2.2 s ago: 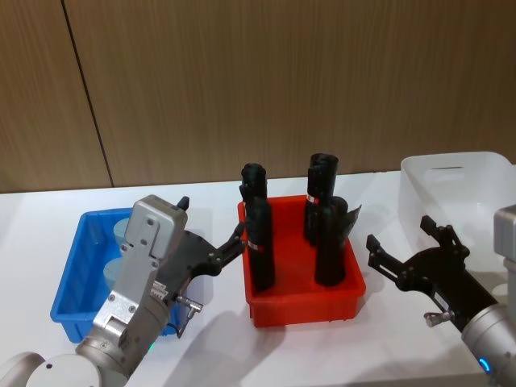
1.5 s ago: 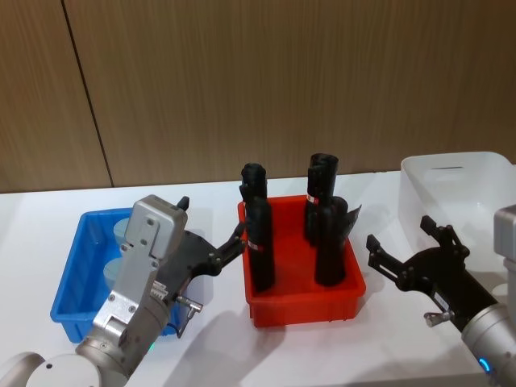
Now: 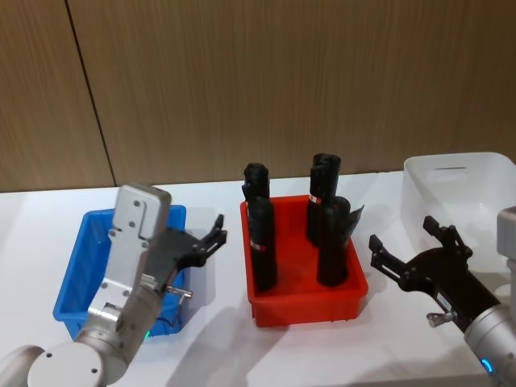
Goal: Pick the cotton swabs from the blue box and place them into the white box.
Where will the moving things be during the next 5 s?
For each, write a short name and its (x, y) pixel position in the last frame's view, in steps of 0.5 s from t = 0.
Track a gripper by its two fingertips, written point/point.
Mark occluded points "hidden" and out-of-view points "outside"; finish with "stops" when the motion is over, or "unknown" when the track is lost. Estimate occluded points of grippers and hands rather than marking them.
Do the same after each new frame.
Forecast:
cotton swab jar with blue lid: hidden hidden (123, 283) (123, 283) (123, 283) (123, 283) (123, 283) (125, 281) (130, 262) (159, 241) (194, 219)
left gripper: (159, 199)/(221, 217) (124, 220)/(183, 230) (93, 241)/(150, 245) (84, 257)/(139, 259) (89, 262)/(141, 265) (100, 263)/(149, 268) (105, 265)/(153, 270) (109, 266)/(146, 272) (114, 245)/(149, 250) (144, 222)/(179, 230) (181, 199)/(215, 210)

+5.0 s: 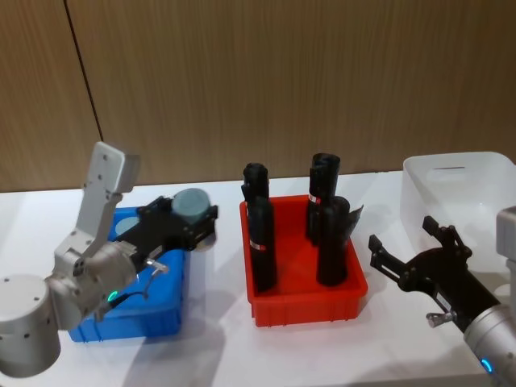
cotton swab jar with blue lid: (194, 219) (247, 215) (293, 217) (313, 217) (324, 217) stops
left gripper: (181, 199)/(215, 210) (235, 195)/(264, 215) (284, 193)/(315, 210) (306, 192)/(335, 208) (318, 191)/(347, 207) stops
right gripper: (373, 238)/(427, 219) (373, 238)/(428, 219) (371, 238)/(426, 219) (371, 239)/(426, 220) (373, 241)/(428, 221) (375, 246)/(427, 224) (370, 249)/(418, 222) (363, 250)/(406, 221) (340, 268)/(379, 238) (325, 272)/(364, 242) (319, 270)/(359, 240)

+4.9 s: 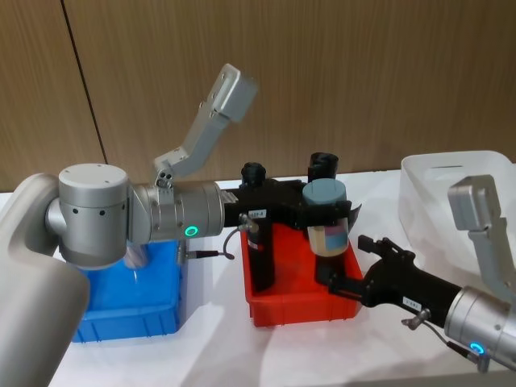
cotton swab jar with blue lid: (326, 217) (327, 217) (326, 217) (326, 217) (326, 217) (326, 217) (328, 214) (329, 211) (329, 208) (328, 204) (337, 204)
left gripper: (322, 191)/(350, 207) (322, 191)/(351, 207) (322, 191)/(350, 207) (322, 191)/(350, 207) (322, 191)/(350, 207) (322, 191)/(350, 207) (322, 190)/(350, 206) (323, 188)/(351, 204) (323, 185)/(352, 205) (321, 180)/(352, 212) (322, 175)/(354, 212)
right gripper: (320, 271)/(360, 241) (317, 268)/(356, 237) (312, 266)/(352, 236) (307, 264)/(347, 235) (309, 257)/(347, 229) (310, 249)/(347, 223) (310, 241)/(345, 218) (310, 235)/(343, 214) (309, 233)/(342, 212) (308, 230)/(340, 209) (315, 231)/(348, 211)

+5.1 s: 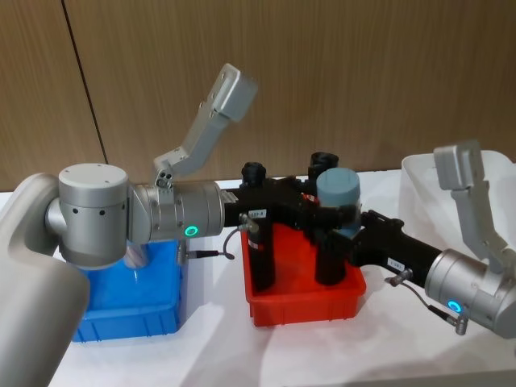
cotton swab jar with blue lid: (339, 205) (370, 202) (416, 194) (464, 183) (487, 187) (497, 217) (508, 249) stops
left gripper: (322, 174)/(354, 211) (322, 174)/(354, 211) (324, 174)/(355, 211) (324, 174)/(356, 210) (322, 174)/(354, 210) (322, 174)/(354, 210) (320, 176)/(351, 213) (315, 181)/(345, 219) (310, 186)/(338, 226) (295, 190)/(325, 230) (264, 193)/(303, 229)
right gripper: (317, 231)/(350, 212) (345, 225)/(378, 212) (391, 211)/(425, 204) (439, 199)/(474, 196) (467, 200)/(504, 193) (476, 205)/(514, 194) (477, 206)/(514, 196) (472, 207)/(514, 199) (468, 209)/(514, 202) (452, 214)/(503, 205) (418, 224)/(470, 211)

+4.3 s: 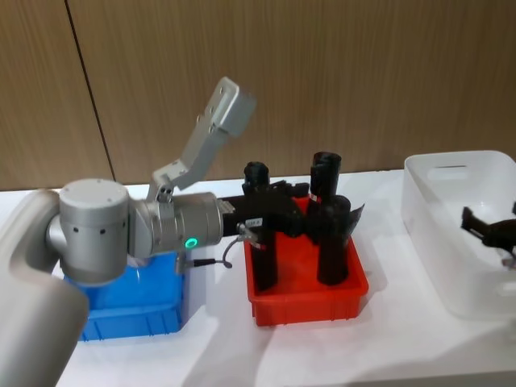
left gripper: (307, 189)/(334, 230) (277, 192)/(312, 229) (246, 194)/(290, 229) (216, 197)/(268, 228) (193, 199)/(250, 226) (188, 199)/(245, 226) stops
right gripper: (466, 210)/(514, 203) (432, 220)/(483, 209) (397, 230)/(451, 215) (370, 238)/(425, 219) (371, 238)/(426, 219) (373, 238)/(428, 219) (372, 237)/(426, 218) (367, 231)/(418, 212) (360, 226)/(403, 208) (342, 226)/(383, 206) (333, 226)/(370, 205)

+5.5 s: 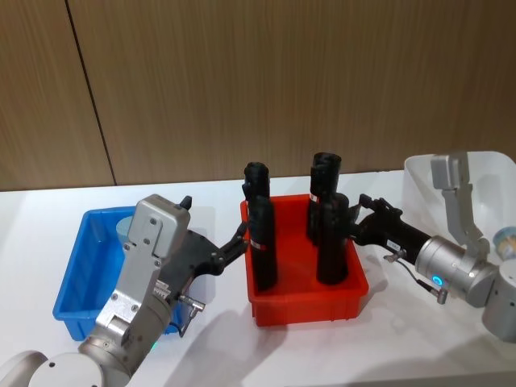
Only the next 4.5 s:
black garbage bag roll: (333, 239) (330, 241) (326, 242) (322, 236) (333, 206) (376, 166) (439, 147) (473, 201) (474, 226) (463, 227)
right gripper: (324, 219)/(360, 198) (311, 217)/(346, 198) (300, 220)/(333, 204) (295, 214)/(326, 199) (307, 182)/(338, 167) (349, 141)/(383, 129) (410, 118)/(446, 108) (453, 126)/(496, 116) (472, 133)/(514, 122) (474, 135)/(514, 123)

